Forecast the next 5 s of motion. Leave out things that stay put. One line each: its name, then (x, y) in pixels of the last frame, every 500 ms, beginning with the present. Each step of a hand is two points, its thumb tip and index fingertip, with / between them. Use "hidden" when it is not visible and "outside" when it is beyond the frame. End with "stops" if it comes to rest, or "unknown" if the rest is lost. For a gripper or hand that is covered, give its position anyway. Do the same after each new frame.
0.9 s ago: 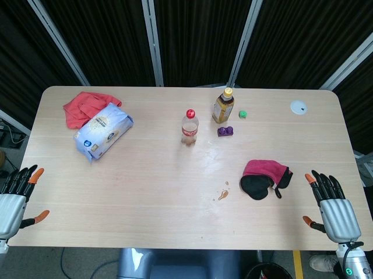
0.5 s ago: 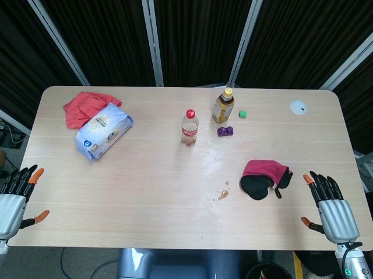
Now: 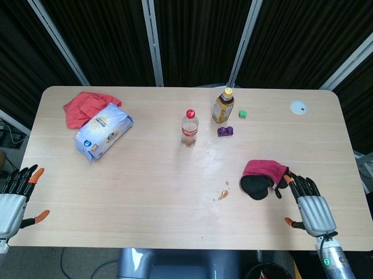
pink and black cloth: (265, 178) (265, 178) (265, 178) (263, 177) (250, 182) (221, 197) (215, 200) (230, 190) (261, 180) (273, 164) (272, 161)
right robot hand: (286, 219)/(284, 176) (267, 207)/(269, 169) (259, 196)/(263, 164) (261, 186)/(264, 164) (251, 185)/(252, 170) (224, 199)/(222, 185) (218, 202)/(216, 187) (234, 194)/(232, 179) (264, 184)/(264, 170) (275, 169)/(277, 154) (276, 167)/(279, 140)

